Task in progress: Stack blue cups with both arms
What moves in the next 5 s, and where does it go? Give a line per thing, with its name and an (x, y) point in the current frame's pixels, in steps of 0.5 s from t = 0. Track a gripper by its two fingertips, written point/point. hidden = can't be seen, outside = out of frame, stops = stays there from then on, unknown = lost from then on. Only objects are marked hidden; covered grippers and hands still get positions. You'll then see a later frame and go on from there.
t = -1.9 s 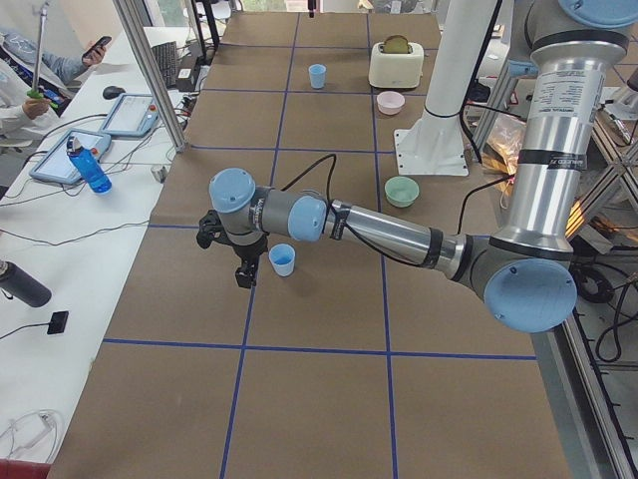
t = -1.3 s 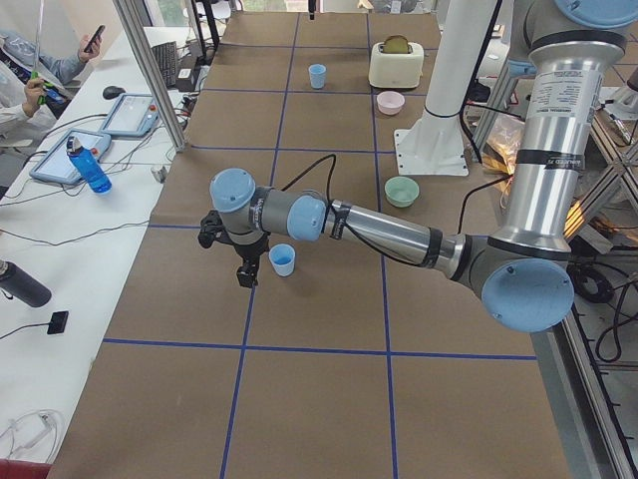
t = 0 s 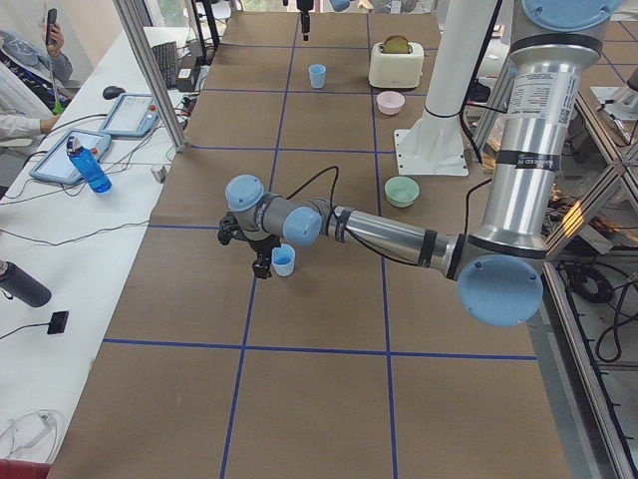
light blue cup: (282, 259) (283, 260) (284, 260) (285, 259) (286, 256) (279, 229) (271, 201) (283, 175) (296, 155) (303, 144) (308, 139)
robot's left gripper: (269, 275)/(278, 248) (272, 276)/(280, 250) (273, 275)/(280, 252) (280, 274)/(285, 256) (283, 264)/(283, 264) (274, 237)/(274, 236) (270, 208)/(270, 208) (282, 182)/(282, 182) (296, 159)/(296, 159) (305, 149)/(304, 149) (310, 146)/(310, 146)
robot's right gripper: (306, 40)/(304, 33) (315, 44)/(312, 37) (316, 49)/(314, 42) (317, 54)/(315, 47) (317, 55)/(315, 48) (318, 58)/(315, 51) (317, 61)/(314, 53) (317, 66)/(314, 58) (317, 69)/(314, 63) (316, 71)/(315, 67) (316, 70)/(315, 69)

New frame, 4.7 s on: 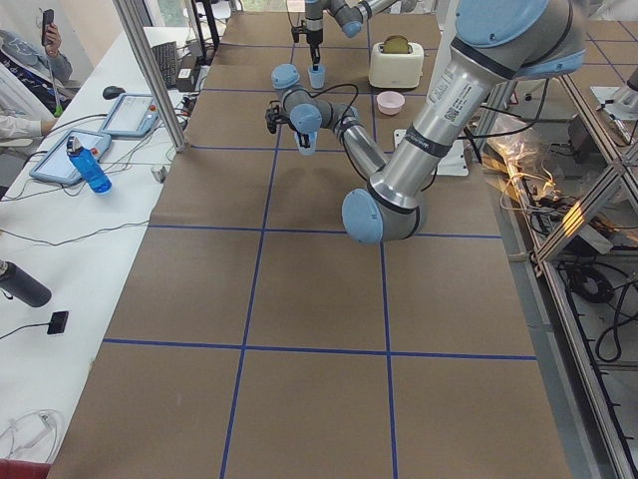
light blue cup: (317, 76) (314, 74) (309, 71) (303, 69) (300, 71) (305, 83) (309, 95) (311, 106) (314, 117) (314, 124) (314, 126)
robot's left gripper: (307, 147)/(307, 147) (312, 145)/(312, 144) (316, 143)/(316, 143) (317, 146)/(317, 145) (314, 141)/(314, 134) (299, 149)/(299, 128) (283, 172)/(286, 150) (274, 195)/(281, 173) (273, 200)/(281, 178) stops
robot's right gripper: (316, 70)/(316, 69) (315, 69)/(315, 69) (307, 65)/(307, 65) (301, 61)/(301, 61) (298, 63)/(298, 63) (303, 76)/(303, 76) (310, 90)/(310, 90) (312, 105)/(312, 105) (314, 112)/(314, 112) (312, 117)/(312, 117) (312, 118)/(312, 118)

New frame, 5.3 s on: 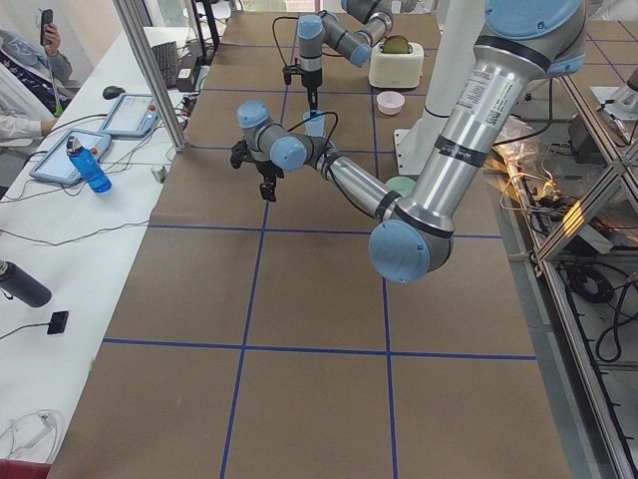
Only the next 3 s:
light blue cup: (314, 125) (314, 130) (315, 136) stops
robot's left gripper: (274, 201)/(281, 179) (274, 201)/(281, 179) (270, 200)/(278, 178) (257, 210)/(268, 188) (240, 238)/(255, 214) (230, 272)/(248, 246) (230, 303)/(248, 274)
robot's right gripper: (313, 117)/(313, 117) (313, 118)/(313, 114) (304, 101)/(304, 92) (292, 86)/(293, 76) (282, 64)/(285, 54) (276, 49)/(277, 37) (281, 30)/(283, 19)

